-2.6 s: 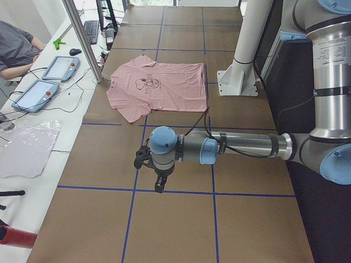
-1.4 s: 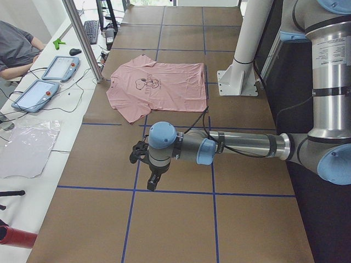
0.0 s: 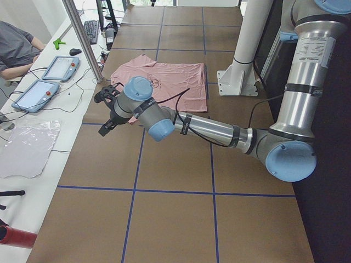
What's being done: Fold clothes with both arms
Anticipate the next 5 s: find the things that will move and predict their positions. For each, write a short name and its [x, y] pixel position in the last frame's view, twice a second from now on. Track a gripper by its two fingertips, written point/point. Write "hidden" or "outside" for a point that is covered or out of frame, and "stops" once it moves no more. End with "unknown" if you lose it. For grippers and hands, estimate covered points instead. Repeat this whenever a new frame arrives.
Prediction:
robot's left gripper: [105, 131]/[120, 119] [111, 127]/[125, 116] stops
robot's right gripper: [152, 9]/[151, 4] [143, 27]/[144, 22] [141, 44]/[143, 41] [142, 52]/[144, 48] [142, 54]/[143, 51] [142, 55]/[143, 52] [143, 55]/[144, 52] [143, 55]/[144, 53] [141, 54]/[141, 54] [139, 59]/[139, 58] [139, 64]/[139, 64]

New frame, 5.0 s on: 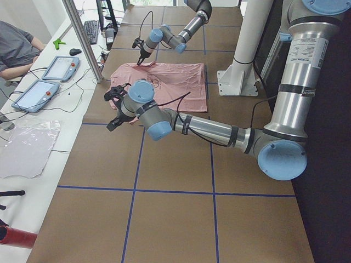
robot's left gripper: [112, 128]/[126, 118] [114, 128]/[128, 118] [118, 125]/[129, 114] [122, 119]/[128, 110] [124, 121]/[128, 114] [125, 125]/[129, 118] [127, 125]/[129, 119] [127, 124]/[130, 119] [129, 121]/[129, 121] [132, 112]/[132, 112] [133, 96]/[133, 96]
robot's right gripper: [139, 64]/[139, 64] [135, 64]/[138, 59] [132, 47]/[134, 40] [140, 23]/[139, 17] [147, 14]/[145, 10] stops

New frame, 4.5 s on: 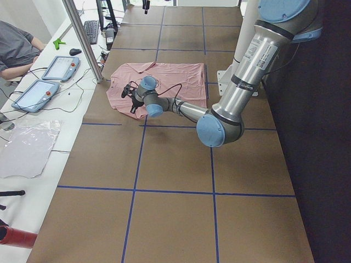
robot's left gripper: [132, 112]/[132, 112] [133, 96]/[133, 96] [131, 91]/[131, 91] [132, 92]/[134, 87] [141, 89]/[147, 80] [168, 90]/[172, 79] [189, 100]/[190, 91] [199, 109]/[199, 101] [203, 111]/[203, 105] stops
robot's right gripper: [147, 14]/[145, 9] [147, 14]/[145, 9] [147, 14]/[145, 9] [147, 15]/[146, 11] [155, 28]/[155, 24] [179, 40]/[179, 36] [194, 47]/[194, 42] stops

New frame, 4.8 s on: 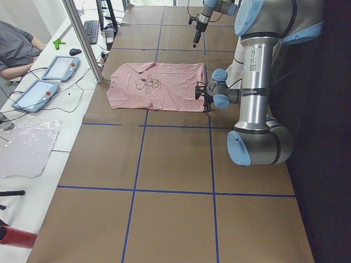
robot's left gripper: [204, 112]/[204, 107] [204, 112]/[204, 107] [205, 111]/[205, 107] [205, 110]/[205, 109] [205, 106]/[205, 106] [205, 103]/[205, 103] stops
robot's right gripper: [195, 47]/[195, 43] [195, 47]/[195, 43] [195, 47]/[195, 43] [195, 48]/[195, 43] [199, 54]/[199, 50] [201, 63]/[201, 58] [200, 66]/[200, 62] [199, 66]/[199, 62] [199, 65]/[200, 61] [201, 66]/[202, 62] [202, 65]/[202, 64]

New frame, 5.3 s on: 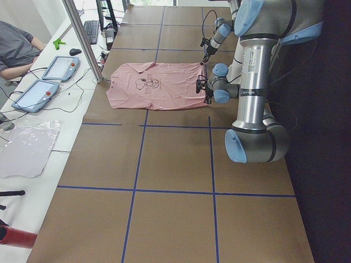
pink T-shirt: [157, 86] [160, 82] [167, 82] [172, 82] [169, 84] [166, 87] [164, 87] stops
robot's left gripper: [205, 102]/[205, 102] [207, 93]/[207, 93] [220, 66]/[220, 66] [205, 65]/[205, 65] [179, 75]/[180, 74] [159, 83]/[159, 82] [144, 97]/[145, 97] [143, 102]/[144, 102] [143, 102]/[145, 100] [153, 103]/[158, 92] [179, 105]/[180, 98]
robot's right gripper: [202, 64]/[202, 64] [204, 54]/[204, 54] [210, 36]/[210, 36] [204, 36]/[204, 36] [179, 41]/[179, 41] [160, 47]/[160, 47] [151, 55]/[151, 55] [149, 56]/[149, 56] [148, 58]/[150, 54] [148, 57]/[150, 50] [150, 55]/[152, 48]

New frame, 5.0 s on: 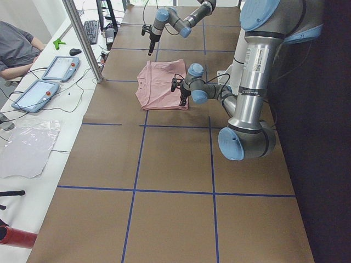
pink T-shirt: [163, 86] [163, 86] [163, 86] [163, 86] [160, 90] [156, 95] [151, 99] [147, 102] [142, 105] stops
robot's left gripper: [180, 106]/[181, 98] [186, 107]/[186, 101] [186, 108]/[187, 103] [187, 108]/[187, 104] [185, 107]/[185, 107] [162, 117]/[162, 117] [120, 122]/[120, 122] [102, 125]/[102, 125] [105, 129]/[113, 122] [105, 129]/[115, 120] [105, 129]/[115, 120]
robot's right gripper: [150, 55]/[152, 48] [150, 54]/[152, 48] [150, 54]/[152, 47] [150, 54]/[152, 47] [150, 54]/[152, 47] [150, 55]/[152, 48] [150, 55]/[152, 48] [150, 55]/[152, 48] [150, 62]/[153, 56] [149, 78]/[153, 72] [151, 84]/[154, 79]

